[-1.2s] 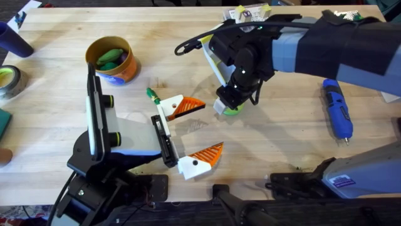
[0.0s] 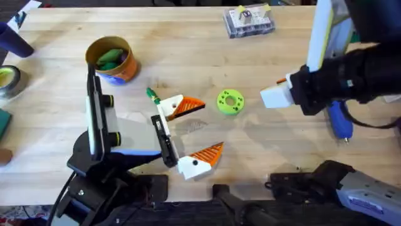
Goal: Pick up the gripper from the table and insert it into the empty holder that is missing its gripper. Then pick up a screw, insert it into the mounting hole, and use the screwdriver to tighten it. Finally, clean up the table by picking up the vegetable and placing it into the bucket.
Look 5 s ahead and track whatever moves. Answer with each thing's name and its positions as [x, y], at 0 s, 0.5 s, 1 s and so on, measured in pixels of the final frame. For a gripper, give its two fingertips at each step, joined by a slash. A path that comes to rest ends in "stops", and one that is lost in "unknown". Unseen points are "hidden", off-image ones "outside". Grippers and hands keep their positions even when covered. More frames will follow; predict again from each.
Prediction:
robot's right gripper: [263, 95]/[277, 88] [239, 109]/[250, 103] [233, 114]/[243, 108] [234, 108]/[239, 106] [235, 111]/[239, 109] [237, 110]/[237, 110] [241, 101]/[241, 101] [222, 78]/[222, 78] [186, 91]/[186, 91] [175, 114]/[175, 114] [177, 110]/[177, 110]

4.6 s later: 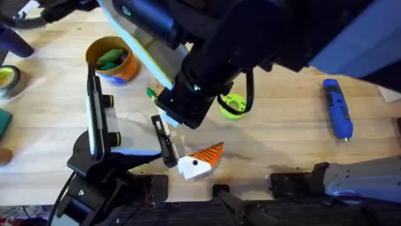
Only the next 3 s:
robot's right gripper: [176, 113]/[176, 113] [176, 110]/[176, 110] [172, 103]/[172, 103] [175, 103]/[175, 103] stops

